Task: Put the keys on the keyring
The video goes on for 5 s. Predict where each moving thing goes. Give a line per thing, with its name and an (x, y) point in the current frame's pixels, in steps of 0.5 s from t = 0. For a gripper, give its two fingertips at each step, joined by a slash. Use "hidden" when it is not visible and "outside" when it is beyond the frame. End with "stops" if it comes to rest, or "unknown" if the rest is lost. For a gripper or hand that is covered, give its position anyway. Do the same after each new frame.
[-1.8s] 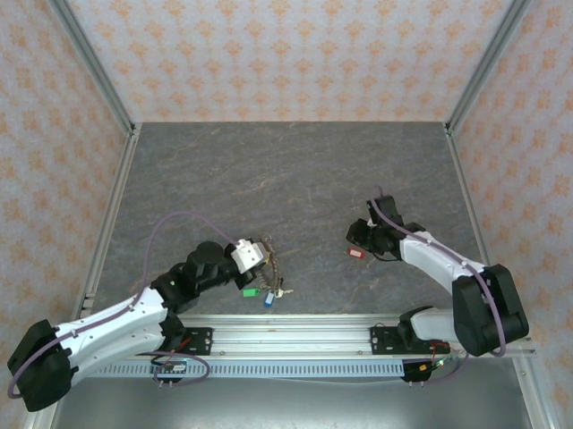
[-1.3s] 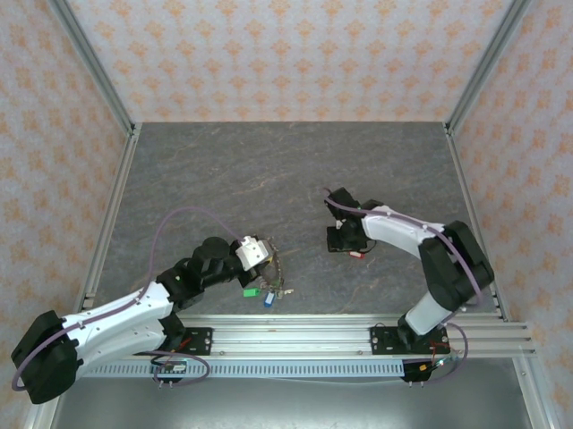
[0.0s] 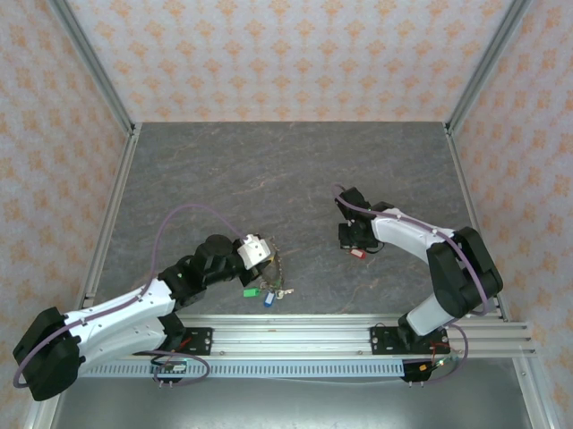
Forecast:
large metal keyring with tagged keys: (272, 265) (272, 266) (272, 267) (269, 270) (264, 274) (260, 279) (260, 278) stops
robot's right gripper: (351, 242)/(354, 242) (349, 241)/(353, 241) (349, 241)/(354, 242) (349, 242)/(354, 242) (348, 242)/(353, 242) (347, 242)/(352, 242) (344, 238)/(349, 238) (342, 247)/(350, 247) (343, 250)/(351, 249) (346, 248)/(351, 247) (348, 245)/(352, 245)

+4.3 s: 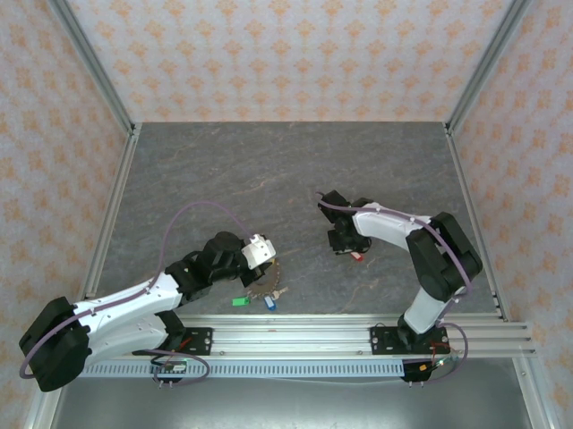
large metal keyring with tagged keys: (261, 275) (261, 274) (263, 272) (267, 268) (271, 266) (273, 267) (275, 267) stops
key with red tag: (355, 255) (354, 254) (352, 252) hidden (323, 245) (317, 248) (304, 257) (291, 262) (282, 263) hidden hidden
robot's right gripper: (343, 249)/(351, 248) (347, 246)/(351, 245) (350, 245)/(350, 245) (337, 236)/(337, 236) (325, 237)/(325, 237) (319, 240)/(319, 240) (303, 253)/(303, 253) (288, 257)/(288, 257) (282, 260)/(282, 260) (281, 254)/(281, 254) (284, 251)/(284, 251)

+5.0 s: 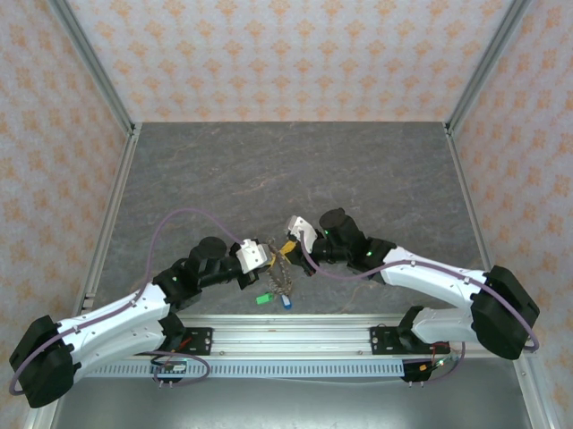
robot's left gripper: (274, 257)/(274, 257) (276, 257)/(276, 257) (277, 258)/(277, 258) (277, 257)/(277, 257) (269, 254)/(272, 257) (277, 256)/(278, 256) (282, 260)/(282, 260) (284, 257)/(284, 257) (284, 252)/(292, 257) (298, 270)/(308, 280) (303, 271)/(305, 273)
robot's right gripper: (284, 251)/(284, 251) (288, 248)/(288, 248) (294, 250)/(297, 246) (299, 247)/(301, 244) (314, 245)/(322, 244) (307, 252)/(314, 253) (302, 254)/(309, 255) (304, 252)/(304, 252) (304, 246)/(304, 246) (303, 243)/(303, 243) (301, 241)/(302, 241)

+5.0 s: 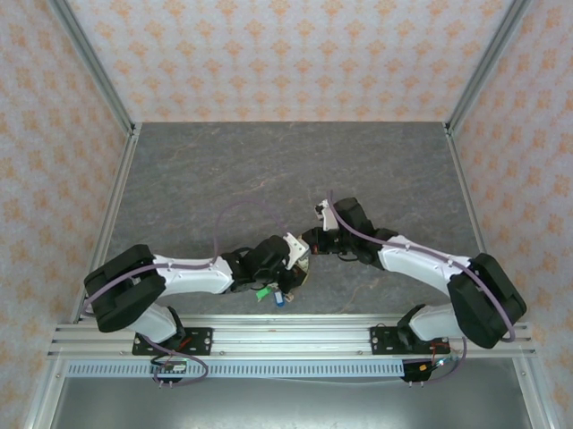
large metal keyring with tagged keys: (286, 260) (263, 251) (254, 246) (254, 248) (257, 252) (264, 259) (271, 265) (271, 267) (270, 265) stops
key with red tag: hidden (298, 274) (297, 275) (296, 275) (297, 274) (302, 268) (306, 262) hidden hidden hidden (321, 269)
robot's left gripper: (303, 271)/(305, 273) (281, 254)/(284, 256) (270, 249)/(272, 251) (271, 254)/(274, 256) (273, 259)/(275, 261) (284, 266)/(286, 268) (290, 273)/(291, 276) stops
robot's right gripper: (301, 241)/(302, 241) (315, 235)/(320, 235) (300, 272)/(305, 270) (301, 273)/(306, 270) (306, 270)/(306, 270) (310, 250)/(310, 250) (308, 253)/(308, 253) (315, 261)/(315, 261) (307, 255)/(315, 249) (291, 262)/(296, 255) (284, 255)/(286, 253)

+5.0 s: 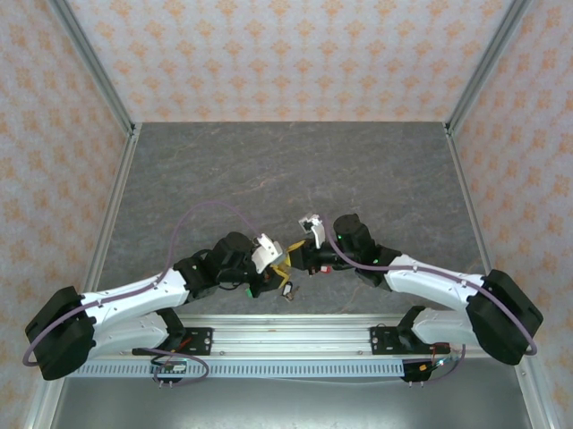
large metal keyring with tagged keys: (270, 262) (276, 255) (281, 248) (284, 240) (279, 234) (271, 233) (269, 233) (266, 232) (265, 237) stops
robot's left gripper: (286, 274)/(287, 277) (285, 270)/(287, 273) (298, 267)/(301, 274) (295, 253)/(303, 265) (245, 225)/(269, 230) (250, 230)/(266, 226) (259, 223)/(260, 223) (256, 222)/(257, 223) (256, 225)/(257, 226) (258, 229)/(259, 231) (259, 230)/(261, 232)
robot's right gripper: (284, 255)/(286, 253) (284, 250)/(284, 250) (300, 249)/(300, 249) (306, 239)/(306, 239) (302, 233)/(302, 233) (294, 232)/(294, 232) (294, 229)/(295, 229) (304, 236)/(308, 231) (294, 258)/(296, 253) (295, 251)/(297, 245) (295, 247)/(298, 242)

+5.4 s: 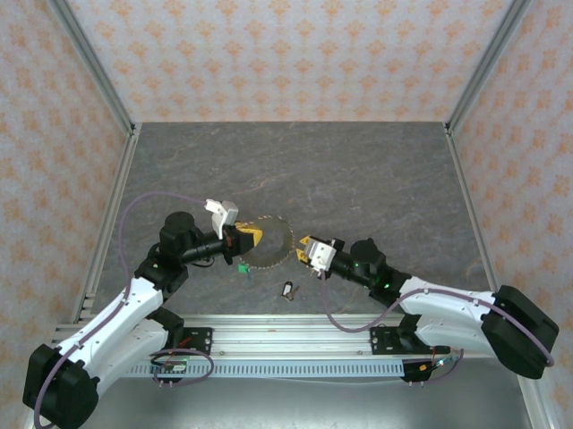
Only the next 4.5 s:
large metal keyring with tagged keys: (266, 242) (266, 242) (267, 241) (264, 242) (271, 247) (278, 238) (285, 229) (288, 223) (280, 230) (281, 242)
robot's left gripper: (259, 230)/(261, 232) (259, 231)/(261, 232) (259, 230)/(261, 231) (263, 234)/(264, 237) (275, 238)/(276, 241) (281, 230)/(282, 233) (284, 228)/(286, 233) (256, 223)/(275, 247) (227, 216)/(252, 220) (247, 210)/(266, 219)
robot's right gripper: (298, 248)/(301, 242) (297, 252)/(300, 246) (301, 244)/(306, 235) (330, 200)/(341, 205) (307, 205)/(316, 220) (288, 217)/(296, 230) (294, 217)/(294, 217) (302, 209)/(303, 209) (288, 215)/(288, 215) (286, 228)/(286, 228)

